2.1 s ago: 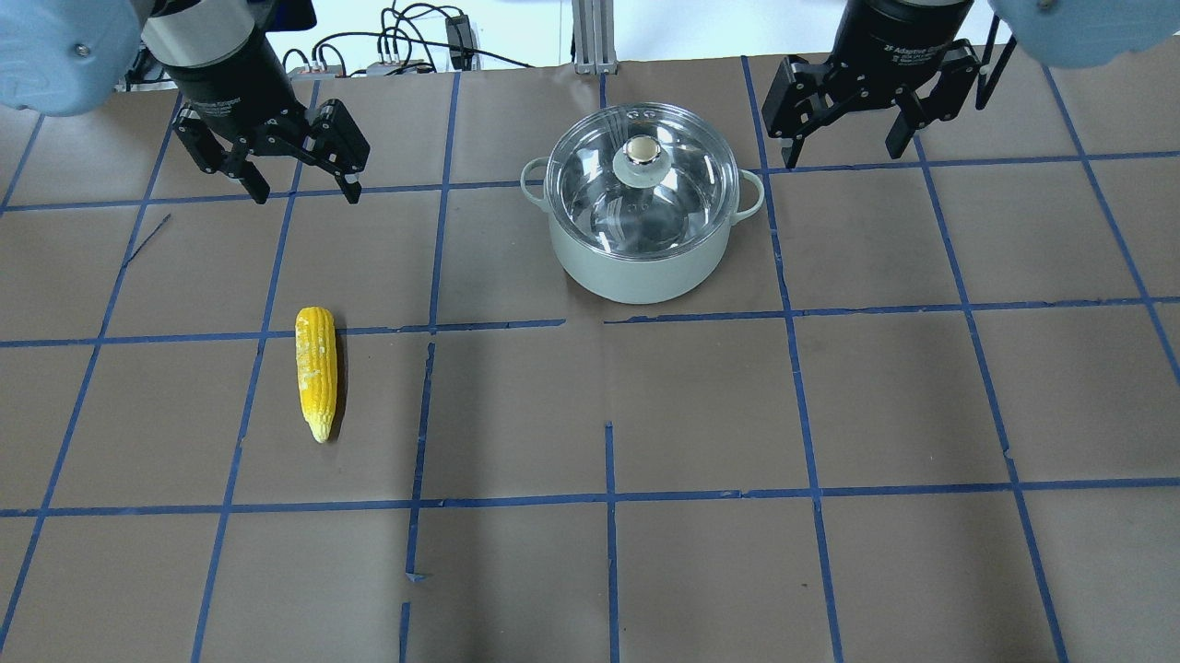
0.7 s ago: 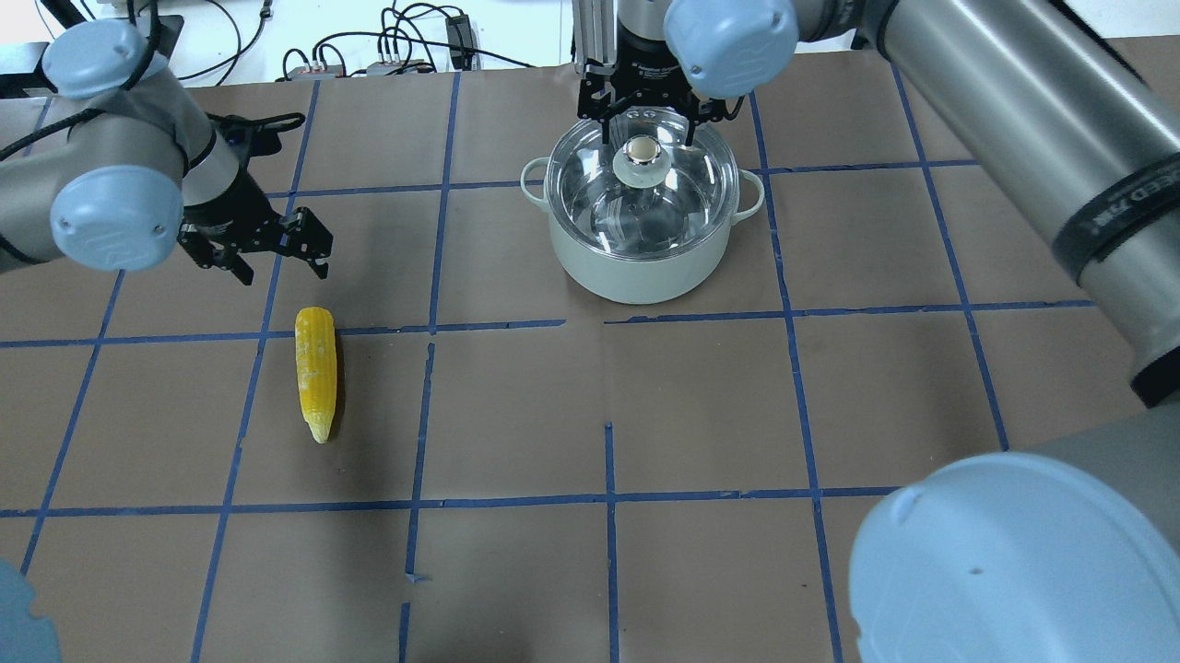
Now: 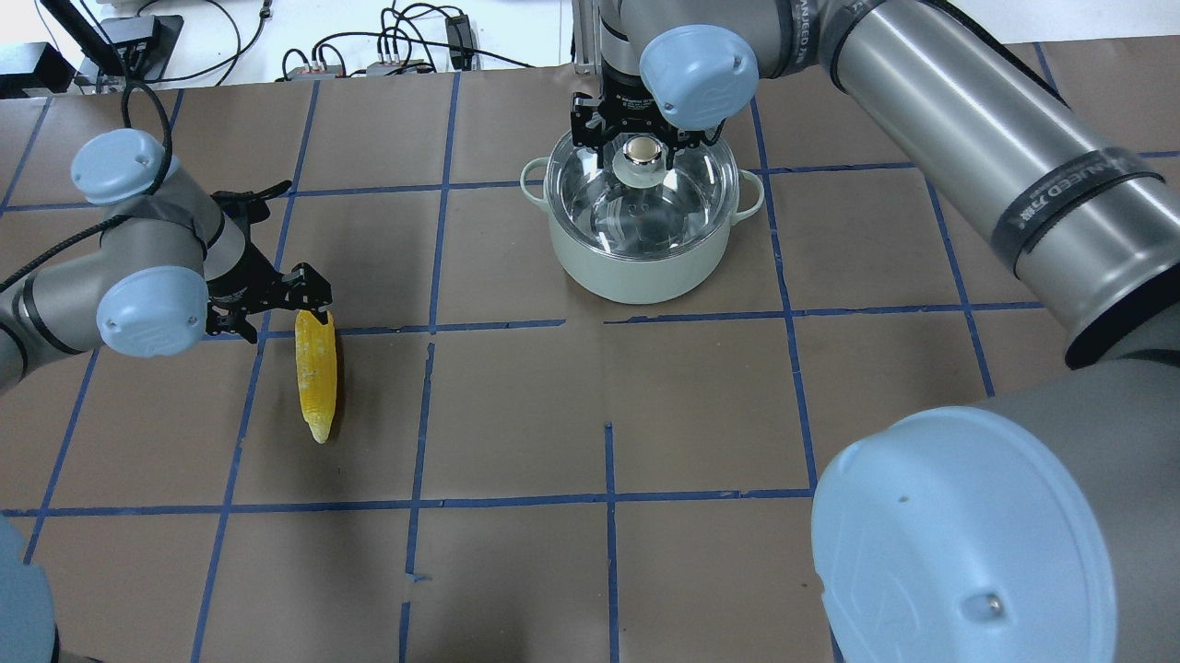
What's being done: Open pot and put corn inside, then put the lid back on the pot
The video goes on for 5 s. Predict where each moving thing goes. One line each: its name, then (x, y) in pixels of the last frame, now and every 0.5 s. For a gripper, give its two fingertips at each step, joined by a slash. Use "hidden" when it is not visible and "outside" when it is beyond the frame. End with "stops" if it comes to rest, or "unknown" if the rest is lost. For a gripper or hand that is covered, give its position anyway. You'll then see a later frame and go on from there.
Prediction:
yellow corn cob: (317, 372) (317, 372) (317, 372) (317, 372) (318, 359) (325, 306) (370, 224) (482, 181) (573, 168) (636, 167) (646, 175)
glass pot lid with knob: (642, 179) (644, 179) (651, 170) (664, 155) (734, 146) (885, 147) (924, 174) (938, 183) stops
robot's left gripper: (257, 336)/(321, 318) (272, 348)/(335, 329) (278, 360)/(341, 342) (281, 363)/(344, 346) (297, 353)/(335, 342) (314, 285)/(333, 281) (348, 193)/(367, 189) (466, 149)/(485, 145) (572, 140)/(590, 138) (627, 137)/(644, 135) (632, 153)/(648, 152)
robot's right gripper: (602, 165)/(666, 167) (617, 165)/(669, 166) (625, 157)/(663, 157) (651, 131)/(691, 130) (754, 121)/(794, 120) (873, 128)/(911, 123) (917, 158)/(953, 153) (929, 168)/(964, 163) stops

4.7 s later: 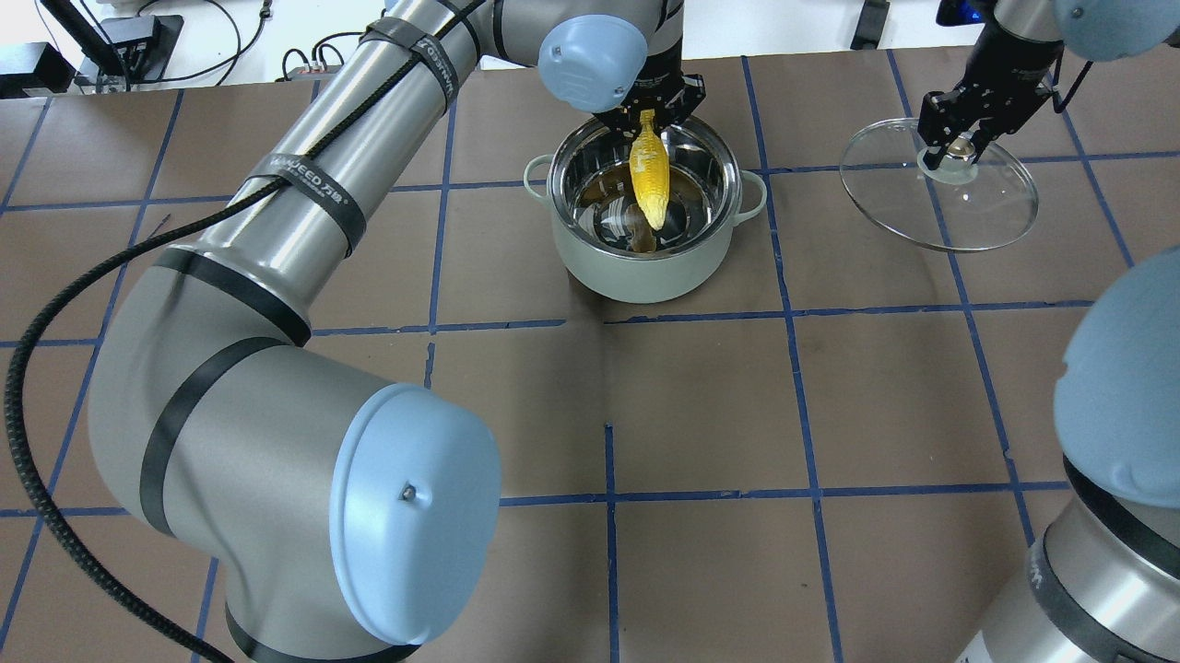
yellow corn cob: (649, 169) (644, 179) (650, 188) stops
glass pot lid with knob: (940, 184) (940, 184) (944, 173) (932, 162) (823, 158) (714, 155) (655, 171) (642, 178) stops
robot's left gripper: (635, 143)/(651, 141) (625, 156)/(649, 154) (595, 146)/(658, 141) (546, 115)/(615, 112) (457, 113)/(533, 112) (357, 146)/(440, 145) (330, 191)/(416, 189) (320, 225)/(406, 223) (324, 218)/(409, 213) (324, 229)/(409, 224) (322, 232)/(407, 227)
robot's right gripper: (928, 168)/(963, 163) (928, 168)/(963, 163) (927, 166)/(962, 162) (929, 137)/(968, 130) (823, 122)/(864, 116) (694, 130)/(735, 129) (625, 150)/(664, 151) (623, 161)/(662, 163) stops

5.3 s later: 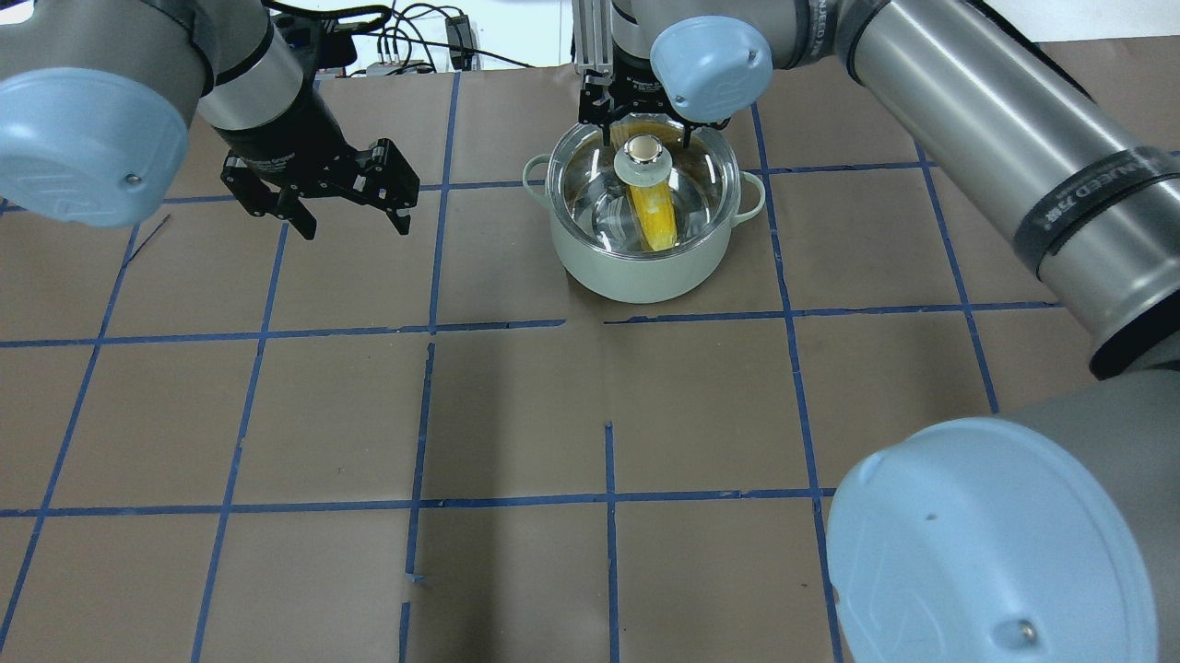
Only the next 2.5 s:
robot's left gripper: (318, 232)/(403, 228) (297, 242)/(386, 240) (285, 269)/(376, 266) (267, 249)/(358, 242) (255, 240)/(350, 233) (254, 238)/(349, 231)
robot's right gripper: (612, 143)/(682, 145) (691, 132)/(772, 123) (787, 179)/(878, 163) (789, 198)/(881, 184) (787, 185)/(879, 172) (793, 175)/(884, 163)

